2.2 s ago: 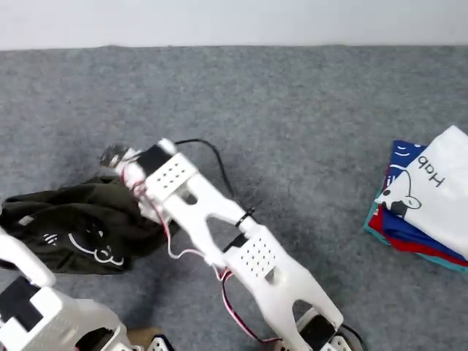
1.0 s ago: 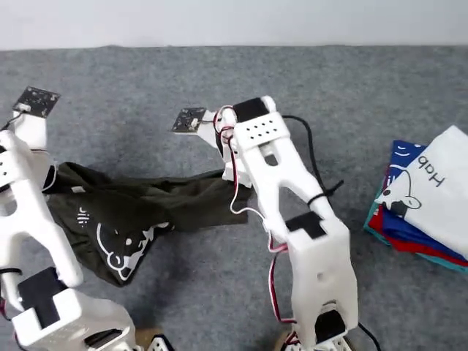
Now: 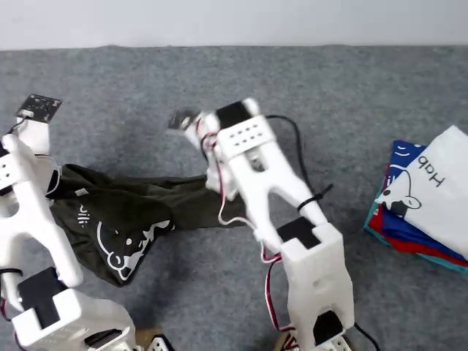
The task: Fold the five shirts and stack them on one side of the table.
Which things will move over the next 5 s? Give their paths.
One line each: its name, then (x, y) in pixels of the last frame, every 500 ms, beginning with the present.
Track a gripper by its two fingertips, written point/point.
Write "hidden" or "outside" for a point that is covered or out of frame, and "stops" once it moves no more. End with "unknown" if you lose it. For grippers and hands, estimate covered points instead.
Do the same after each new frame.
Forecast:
dark green printed T-shirt: (132, 210) (132, 210) (131, 210) (129, 209) (128, 189) (146, 128) (194, 124) (236, 152) (207, 186) (196, 200) (187, 212)
left gripper: (58, 189)/(60, 184) (58, 189)/(60, 184) (58, 189)/(60, 184) (60, 184)/(62, 178) (44, 142)/(45, 133) (10, 84)/(9, 73) (31, 77)/(29, 66) (17, 83)/(10, 77) (56, 119)/(50, 111) (81, 134)/(78, 127) (87, 128)/(84, 121)
right gripper: (216, 191)/(233, 202) (210, 205)/(227, 218) (217, 210)/(225, 216) (222, 196)/(228, 200) (253, 124)/(257, 129) (303, 64)/(313, 60) (358, 11)/(368, 4) (419, 84)/(436, 80) (373, 71)/(385, 65) (307, 70)/(315, 64) (278, 73)/(301, 48)

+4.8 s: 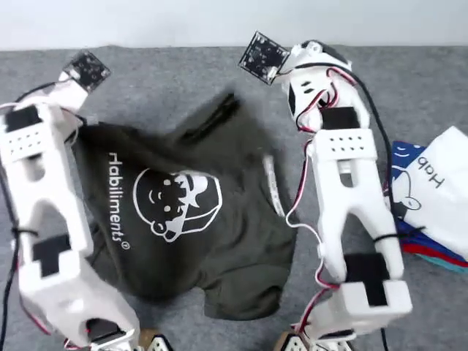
left gripper: (86, 127)/(82, 121) (90, 128)/(88, 121) (88, 149)/(88, 143) (90, 168)/(98, 154) (74, 151)/(90, 142) (54, 160)/(69, 152) (48, 192)/(65, 186) (47, 192)/(62, 186) stops
right gripper: (287, 66)/(310, 42) (265, 85)/(287, 58) (231, 137)/(249, 126) (232, 152)/(249, 160) (234, 160)/(250, 171) (235, 201)/(253, 209) (241, 256)/(257, 262) (252, 247)/(260, 250) (241, 211)/(249, 214) (235, 227)/(253, 235) (241, 243)/(257, 250)

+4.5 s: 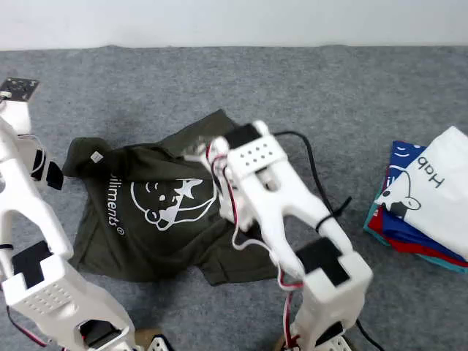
dark green printed T-shirt: (180, 208) (180, 208) (180, 208) (180, 207) (179, 206) (179, 205) (179, 199) (181, 172) (183, 141) (199, 146) (221, 182)
left gripper: (47, 192)/(61, 186) (47, 192)/(61, 186) (47, 192)/(61, 186) (58, 216)/(73, 210) (71, 247)/(88, 239) (83, 271)/(99, 262) (86, 256)/(93, 252) (70, 199)/(73, 193) (41, 133)/(39, 126) (14, 107)/(5, 104) (27, 134)/(17, 135)
right gripper: (235, 227)/(253, 235) (241, 243)/(257, 250) (246, 259)/(260, 265) (256, 258)/(267, 262) (266, 252)/(275, 256) (275, 247)/(282, 251) (277, 233)/(283, 236) (285, 164)/(292, 165) (321, 85)/(331, 80) (396, 55)/(410, 49) (417, 88)/(432, 85)

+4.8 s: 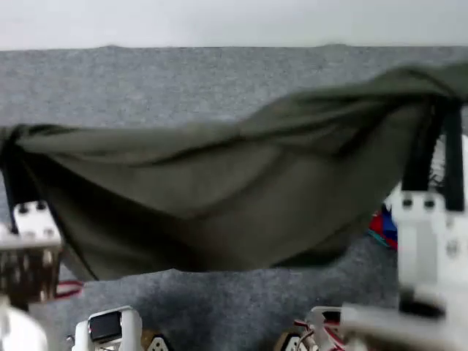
dark green printed T-shirt: (223, 183) (217, 180) (212, 177) (206, 174) (206, 182) (205, 191) (205, 199) stops
left gripper: (15, 140)/(4, 142) (45, 125)/(37, 124) (75, 110)/(70, 106) (105, 95)/(102, 88) (103, 121)/(103, 115) (102, 148)/(104, 141) (101, 174)/(105, 168) (89, 186)/(97, 179) (78, 197)/(90, 190) (83, 184)/(97, 174) (98, 182)/(112, 171)
right gripper: (436, 95)/(452, 93) (389, 78)/(403, 74) (342, 61)/(354, 55) (295, 44)/(305, 37) (294, 98)/(302, 94) (292, 152)/(300, 152) (291, 206)/(297, 210) (286, 221)/(296, 228) (280, 237)/(294, 245) (277, 233)/(294, 242) (292, 217)/(308, 226)

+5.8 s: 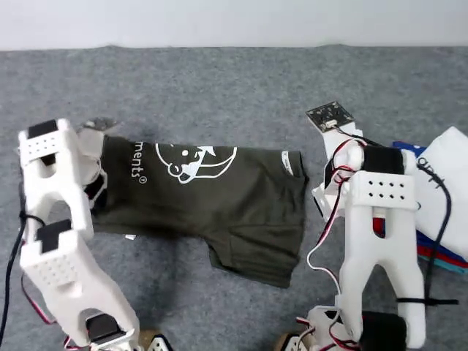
dark green printed T-shirt: (203, 200) (203, 200) (203, 200) (203, 200) (203, 200) (203, 200) (203, 200) (203, 200) (203, 200) (200, 196) (195, 190)
left gripper: (89, 215)/(103, 204) (156, 208)/(172, 202) (225, 231)/(243, 233) (241, 240)/(257, 242) (256, 249)/(272, 250) (275, 266)/(292, 268) (272, 268)/(290, 269) (253, 294)/(273, 286) (255, 282)/(265, 280) (247, 256)/(253, 255) (233, 219)/(238, 217)
right gripper: (320, 209)/(335, 216) (368, 219)/(384, 228) (402, 234)/(418, 243) (407, 237)/(422, 246) (411, 240)/(426, 249) stops

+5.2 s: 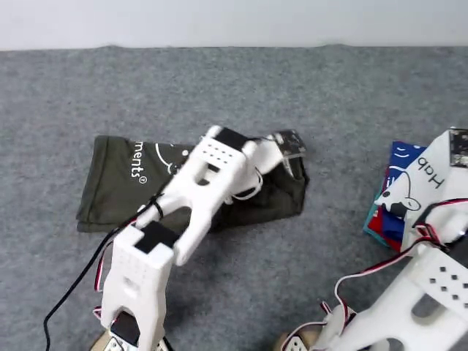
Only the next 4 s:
left gripper: (227, 204)/(233, 203) (222, 188)/(232, 186) (216, 172)/(232, 170) (214, 178)/(226, 176) (211, 185)/(219, 183) (205, 169)/(218, 167) (203, 186)/(211, 184) (187, 186)/(197, 183) (176, 197)/(191, 194)

